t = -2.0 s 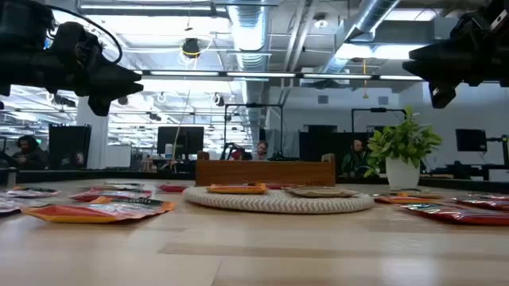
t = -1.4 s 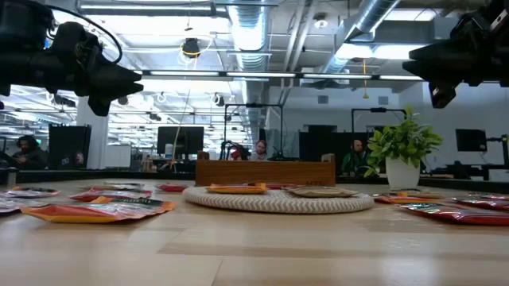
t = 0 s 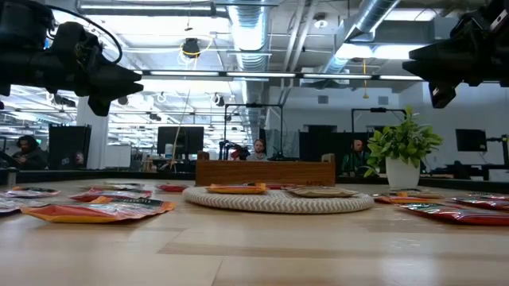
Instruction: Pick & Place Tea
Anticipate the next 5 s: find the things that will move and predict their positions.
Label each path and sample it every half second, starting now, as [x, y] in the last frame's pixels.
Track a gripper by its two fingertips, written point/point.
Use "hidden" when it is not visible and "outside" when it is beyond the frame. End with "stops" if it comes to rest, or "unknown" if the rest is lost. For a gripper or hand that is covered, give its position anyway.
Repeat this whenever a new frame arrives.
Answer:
robot's right gripper: [408, 57]/[403, 66] [408, 54]/[403, 63] [408, 1]/[404, 12] [422, 82]/[421, 85] [414, 124]/[410, 125] [412, 128]/[409, 130] [408, 154]/[400, 156] [410, 180]/[401, 179] [412, 196]/[404, 194] [408, 186]/[401, 187] [408, 189]/[401, 189]

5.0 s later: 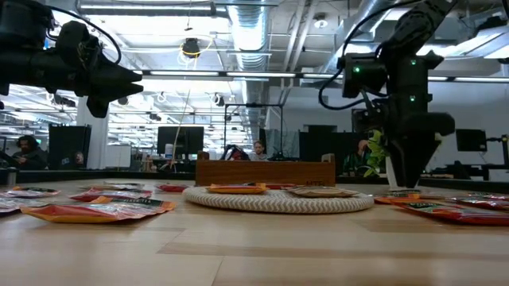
tan tea packet: [416, 195] [414, 192] [409, 191] [404, 190] [387, 165] [355, 112] [324, 101] [306, 121] [303, 135] [303, 142] [302, 148]
robot's right gripper: [408, 189]/[401, 189] [415, 198]/[408, 195] [409, 197]/[407, 195] [404, 192]/[404, 192] [398, 162]/[398, 162] [366, 97]/[366, 97] [325, 77]/[325, 77] [313, 112]/[313, 112] [308, 125]/[308, 125] [307, 128]/[307, 128] [309, 139]/[309, 139]

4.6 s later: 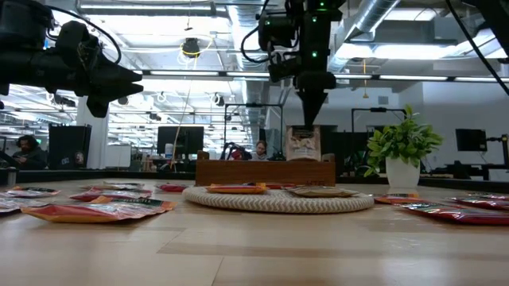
tan tea packet: [303, 144] [302, 150] [302, 155] [302, 158] [303, 161] [303, 167] stops
robot's right gripper: [308, 129]/[308, 129] [309, 139]/[309, 139] [304, 139]/[304, 139] [309, 146]/[309, 146] [305, 147]/[305, 147] [306, 148]/[306, 147] [323, 138]/[322, 137] [364, 85]/[361, 88] [453, 93]/[449, 98] [482, 139]/[478, 141] [474, 137]/[468, 142]

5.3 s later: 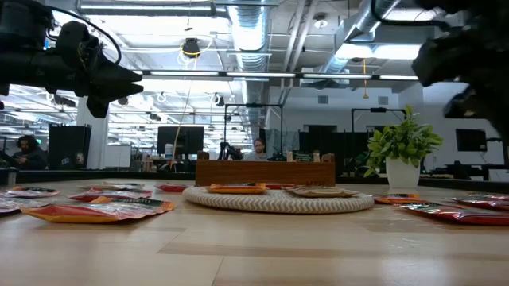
robot's right gripper: outside outside outside outside outside outside outside outside outside [468, 74]/[468, 74] [364, 83]/[364, 83]

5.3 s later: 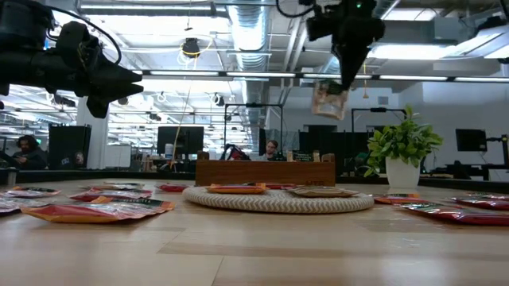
tan tea packet: [329, 100] [306, 127] [303, 147] [303, 147] [302, 147] [305, 150] [304, 157] [304, 165] [303, 169] stops
robot's right gripper: [344, 90]/[344, 90] [317, 114]/[317, 114] [314, 133]/[314, 133] [314, 133]/[314, 133] [312, 133]/[312, 133] [318, 134]/[318, 134] [320, 136]/[319, 136] [321, 134]/[319, 134] [328, 84]/[327, 86] [352, 57]/[351, 60] [354, 85]/[351, 91]

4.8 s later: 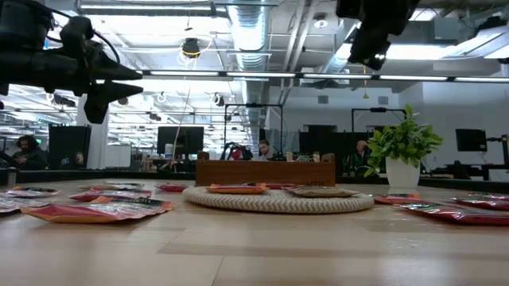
robot's right gripper: [351, 56]/[349, 62] [335, 103]/[331, 109] [309, 143]/[309, 146] [321, 155]/[321, 156] [317, 180]/[317, 180] [326, 181]/[325, 181] [321, 180]/[320, 181] [328, 200]/[326, 201] [329, 203]/[328, 204] [326, 201]/[326, 201] [327, 166]/[327, 166]

